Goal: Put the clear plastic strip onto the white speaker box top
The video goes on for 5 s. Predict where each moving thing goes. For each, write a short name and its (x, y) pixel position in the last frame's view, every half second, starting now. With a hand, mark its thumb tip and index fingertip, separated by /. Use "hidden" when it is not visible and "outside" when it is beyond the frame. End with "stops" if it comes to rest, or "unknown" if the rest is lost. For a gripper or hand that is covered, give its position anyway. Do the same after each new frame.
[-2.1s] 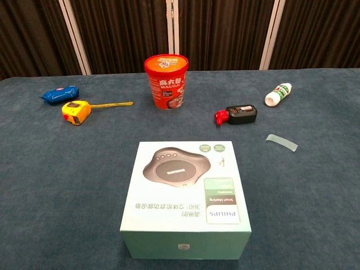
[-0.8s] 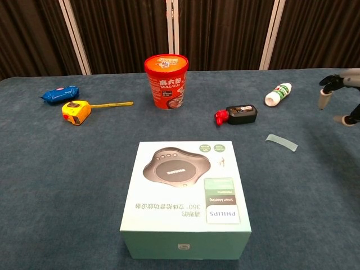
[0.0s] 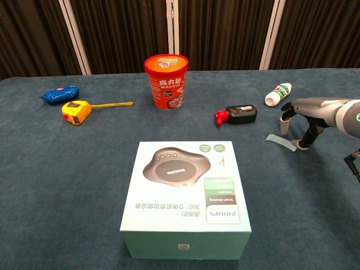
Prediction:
clear plastic strip: (282, 142) (285, 141) (285, 148) (275, 127) (258, 116) (239, 141) (227, 162) (226, 171) stops
right robot hand: (292, 142)/(283, 134) (295, 146)/(291, 140) (290, 146)/(289, 142) (283, 124)/(282, 121) (265, 109)/(264, 107) (244, 130)/(235, 126) (231, 152)/(203, 139) (224, 144)/(166, 99) (280, 108)/(223, 45) (352, 93)/(300, 25) outside

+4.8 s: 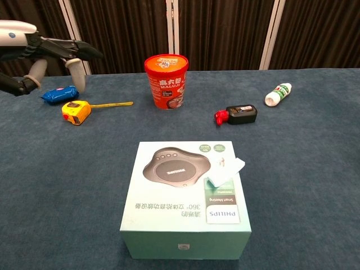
clear plastic strip: (227, 173) (227, 173) (227, 173) (227, 173) (227, 173) (222, 171) (215, 169) (213, 171) (209, 173) (204, 174) (203, 174)
left robot hand: (43, 60)/(81, 92) (120, 87)/(146, 122) (171, 114)/(192, 148) (204, 137)/(220, 170) (202, 147)/(216, 180) (196, 152)/(210, 186) (189, 153)/(203, 187) (187, 154)/(200, 189) (190, 159)/(202, 194) (192, 159)/(204, 194) (195, 158)/(208, 194)

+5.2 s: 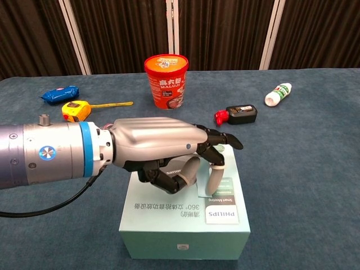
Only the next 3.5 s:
left robot hand: (197, 158)/(209, 194) (196, 158)/(208, 194) (190, 157)/(201, 194) (191, 155)/(203, 192) (193, 154)/(206, 190) (193, 157)/(205, 194) (184, 83)/(208, 110) (71, 88)/(98, 7)

